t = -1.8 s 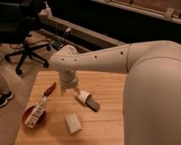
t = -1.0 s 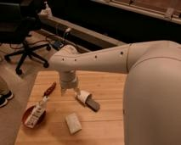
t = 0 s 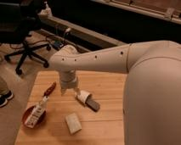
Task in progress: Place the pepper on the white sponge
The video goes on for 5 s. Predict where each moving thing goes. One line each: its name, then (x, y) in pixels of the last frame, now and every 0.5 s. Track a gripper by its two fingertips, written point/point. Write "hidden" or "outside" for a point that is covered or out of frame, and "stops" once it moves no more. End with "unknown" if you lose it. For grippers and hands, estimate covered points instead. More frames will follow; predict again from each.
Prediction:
robot's right gripper: (64, 95)/(81, 93) (64, 95)/(81, 93) (63, 95)/(81, 93) (63, 90)/(79, 83) (61, 88)/(73, 76) (61, 83)/(65, 69) (62, 80)/(63, 66) (62, 75)/(58, 61) (62, 76)/(53, 65) (60, 79)/(49, 70) (59, 84)/(48, 75)

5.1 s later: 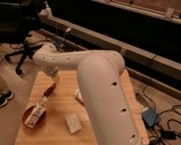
robot's right gripper: (58, 84)/(48, 76) (56, 87)/(45, 79) (55, 90)/(45, 81) (54, 91)/(44, 83) (56, 93)/(46, 85) (54, 94)/(44, 86) (54, 95)/(45, 87) (55, 94)/(48, 88) (55, 93)/(48, 86) (53, 90)/(52, 89) (53, 90)/(52, 89)

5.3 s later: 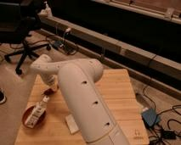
dark red chili pepper: (51, 90) (53, 88) (56, 84) (58, 85) (60, 86) (62, 92) (64, 96) (68, 100) (70, 106) (71, 110) (71, 113)
robot's right gripper: (53, 90)/(53, 89) (55, 87)/(55, 87) (58, 85)/(58, 84) (60, 83)/(60, 82) (62, 86)/(62, 85) (64, 92)/(64, 92) (67, 96)/(66, 95) (70, 100)/(70, 99) (73, 106)/(73, 105) (73, 110)/(72, 109) (72, 114)/(72, 113)

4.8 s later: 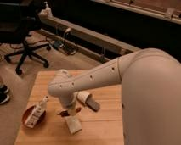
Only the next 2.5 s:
dark red chili pepper: (70, 112) (71, 115) (72, 118) (72, 120) (72, 122) (73, 123)
robot's right gripper: (72, 112)/(72, 111) (72, 117)/(72, 115) (74, 119)/(73, 118) (74, 121)/(73, 117) (75, 130)/(72, 114) (76, 132)/(72, 112)

